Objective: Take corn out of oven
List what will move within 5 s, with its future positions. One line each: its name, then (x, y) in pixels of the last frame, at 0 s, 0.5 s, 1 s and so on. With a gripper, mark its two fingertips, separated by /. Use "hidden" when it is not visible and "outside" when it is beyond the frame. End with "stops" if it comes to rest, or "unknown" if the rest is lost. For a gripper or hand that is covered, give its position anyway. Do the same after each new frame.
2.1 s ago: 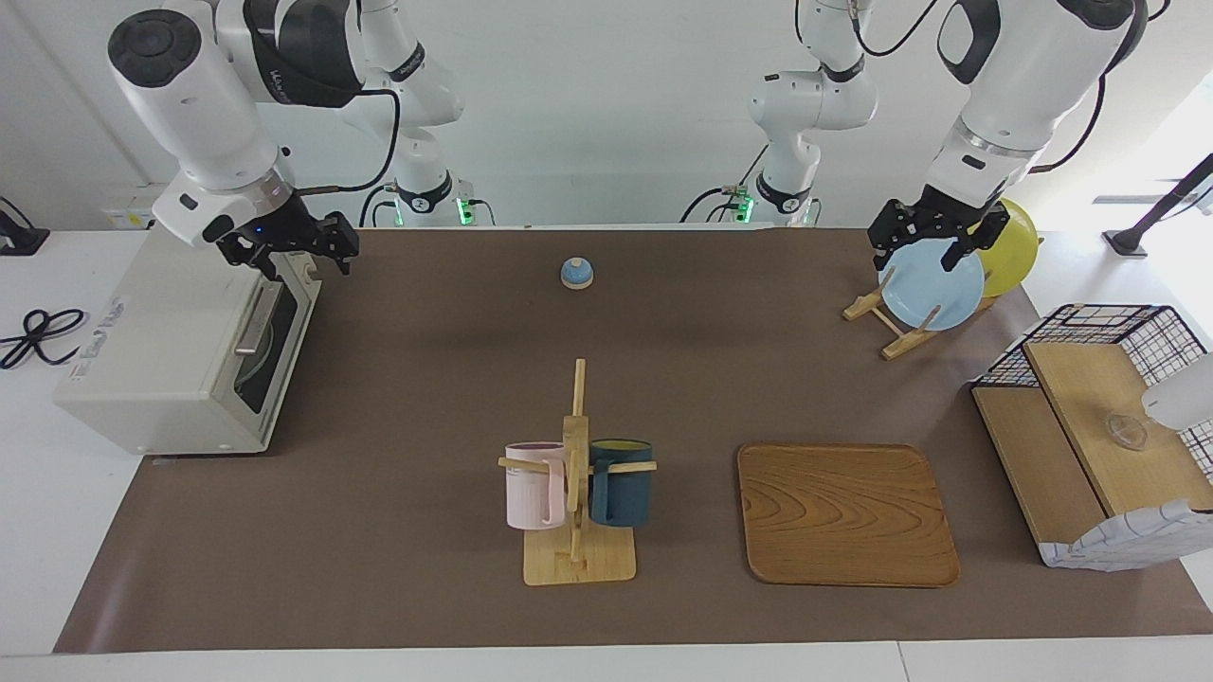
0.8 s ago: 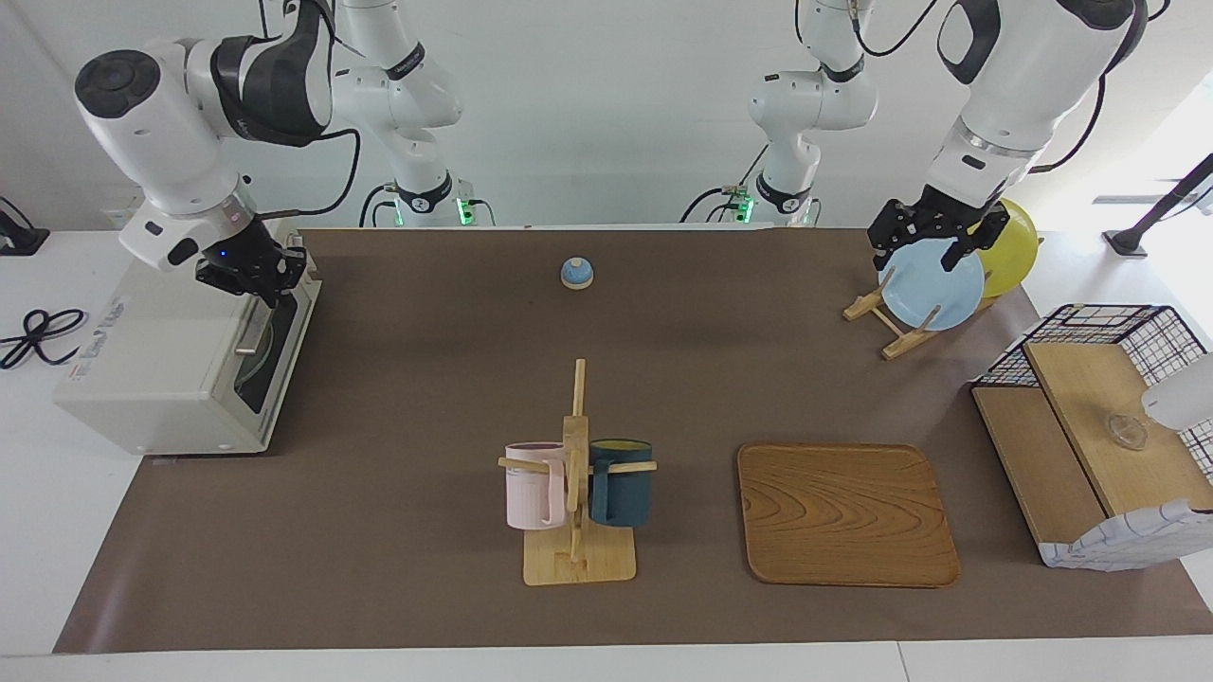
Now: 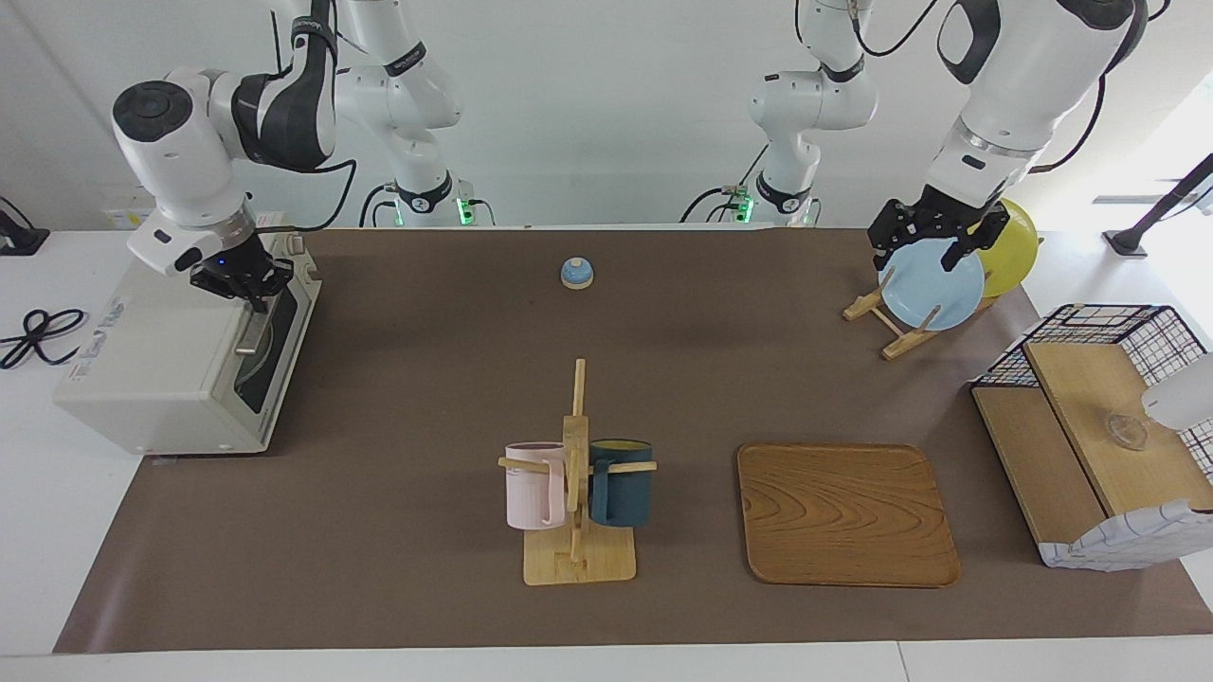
toaster oven door: (265, 347) (267, 345) (275, 343) (285, 343) (308, 350) (326, 362) (329, 365) stops
light green plate: hidden hidden (220, 350) (228, 350) (249, 352) (264, 352) stops
yellow corn cob: hidden hidden (216, 345) (225, 345) (242, 346) (256, 347) (259, 348) stops
robot's right gripper: (259, 307)/(260, 307) (261, 310)/(262, 310) (288, 313)/(289, 313) (316, 322)/(316, 322) (357, 349)/(357, 349) (375, 365)/(375, 365) (379, 368)/(380, 368) (384, 369)/(385, 369) (388, 369)/(388, 369) (369, 361)/(372, 361) (313, 344)/(345, 344)

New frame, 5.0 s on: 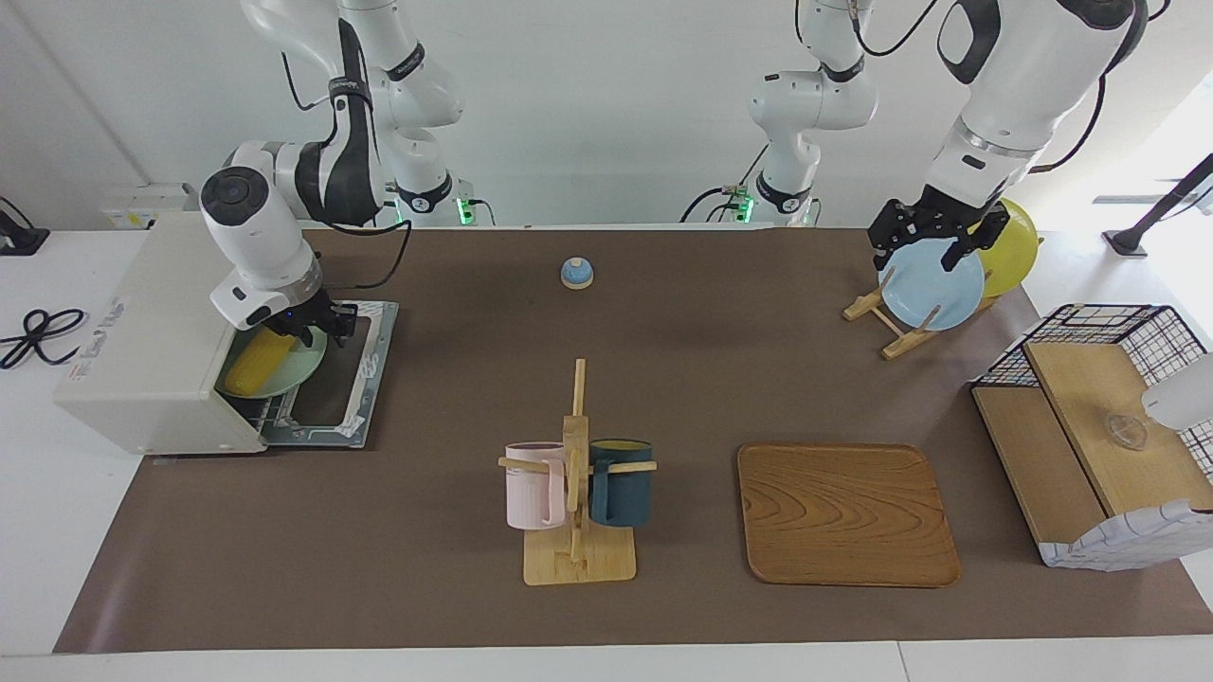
light green plate: (273, 354) (274, 353) (278, 351) (321, 340) (395, 320) (488, 321) (549, 352) (582, 350) stops
yellow corn cob: (265, 350) (266, 350) (270, 347) (313, 335) (386, 316) (481, 317) (543, 346) (575, 344) stops
robot's left gripper: (883, 265)/(946, 265) (883, 265)/(946, 265) (883, 265)/(946, 265) (883, 265)/(946, 265) (883, 265)/(946, 265) (883, 265)/(946, 265) (883, 265)/(946, 265) (882, 264)/(945, 264) (881, 263)/(944, 263) (873, 262)/(936, 263) (795, 261)/(857, 272)
robot's right gripper: (311, 343)/(342, 344) (313, 342)/(339, 342) (321, 339)/(324, 339) (368, 333)/(369, 333) (456, 307)/(458, 307) (562, 320)/(563, 320) (594, 358)/(595, 358) (630, 353)/(631, 353) (631, 356)/(644, 359) (599, 342)/(617, 346) (513, 333)/(523, 335)

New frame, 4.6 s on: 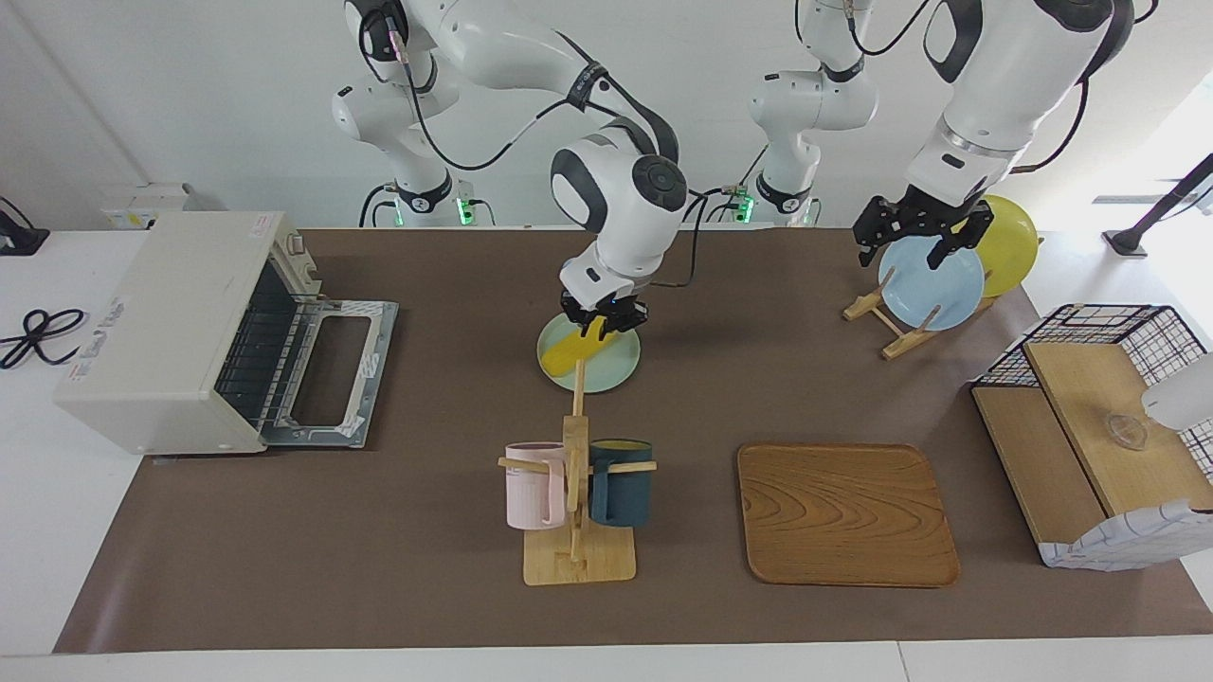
toaster oven door: (334, 371) (334, 371) (334, 371) (334, 371) (334, 371) (331, 368) (316, 357) (285, 346) (265, 347) stops
yellow corn cob: (582, 343) (582, 343) (582, 343) (582, 343) (582, 343) (582, 343) (582, 343) (583, 340) (620, 340) (723, 370) (825, 429)
robot's left gripper: (864, 262)/(927, 264) (764, 264)/(826, 278) (675, 278)/(728, 302) (609, 313)/(654, 340) (577, 332)/(616, 362) (567, 339)/(603, 370) (563, 335)/(594, 365) (567, 342)/(587, 360) (594, 327)/(618, 345) (716, 363)/(747, 375) (808, 437)/(841, 442)
robot's right gripper: (580, 334)/(597, 338) (490, 336)/(491, 336) (431, 343)/(431, 343) (410, 340)/(410, 340) (397, 338)/(398, 339) (391, 333)/(391, 333) (357, 307)/(357, 307) (299, 282)/(299, 282) (272, 277)/(273, 277) stops

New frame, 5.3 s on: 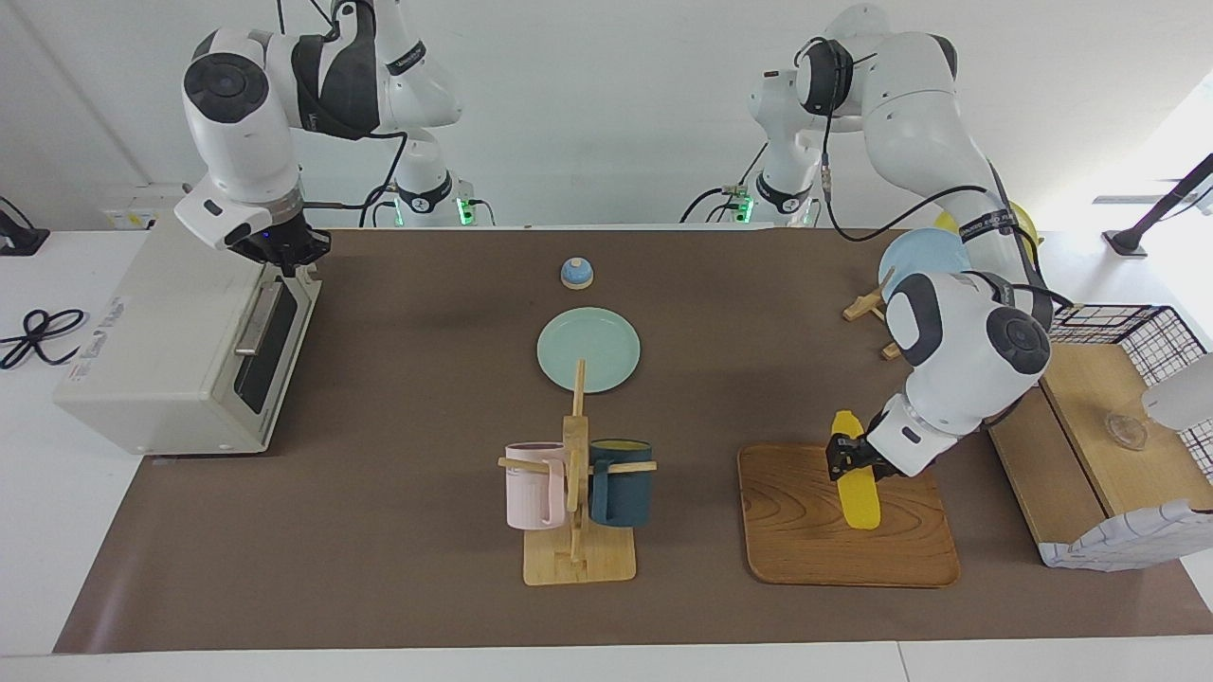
yellow corn cob: (855, 470) (869, 503) (868, 511) stops
robot's left gripper: (843, 486)/(876, 488) (855, 517)/(886, 515) (854, 519)/(888, 517) (849, 518)/(901, 514) (909, 462)/(967, 456) (941, 362)/(1001, 355) (957, 263)/(1017, 257) (917, 215)/(974, 210) (908, 226)/(966, 221) (909, 237)/(969, 230) (909, 247)/(969, 238)
robot's right gripper: (291, 273)/(292, 273) (347, 285)/(369, 282) (325, 267)/(392, 261) (318, 265)/(384, 261) (304, 256)/(369, 255) (301, 259)/(367, 257) (281, 254)/(347, 255) (275, 247)/(341, 248) stops

